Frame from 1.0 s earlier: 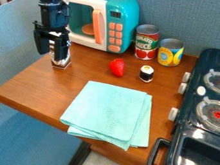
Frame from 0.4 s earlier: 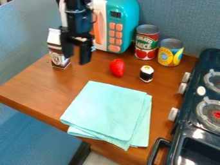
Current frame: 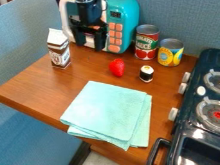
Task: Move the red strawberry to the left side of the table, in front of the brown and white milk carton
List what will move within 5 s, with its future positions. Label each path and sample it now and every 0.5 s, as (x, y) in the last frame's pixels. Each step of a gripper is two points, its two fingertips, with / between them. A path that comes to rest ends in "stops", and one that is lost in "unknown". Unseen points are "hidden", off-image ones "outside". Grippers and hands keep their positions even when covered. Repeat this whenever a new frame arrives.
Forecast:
red strawberry: (117, 68) (117, 68) (117, 68) (117, 68) (118, 67) (118, 67) (118, 70) (96, 73) (61, 75) (50, 76) (44, 80)
black robot gripper: (80, 45)/(99, 50) (93, 59)/(113, 59) (99, 72)/(119, 65) (103, 70)/(123, 65) (106, 70)/(126, 66) (110, 73)/(127, 69) (109, 76)/(128, 73) (87, 79)/(106, 77) (51, 81)/(71, 82) (39, 82)/(59, 85) (33, 85)/(52, 88)

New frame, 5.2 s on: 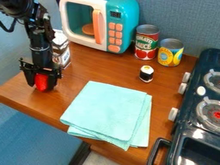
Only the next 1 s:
black robot gripper: (32, 86)/(50, 90) (28, 86)/(46, 90) (25, 90)/(46, 94)

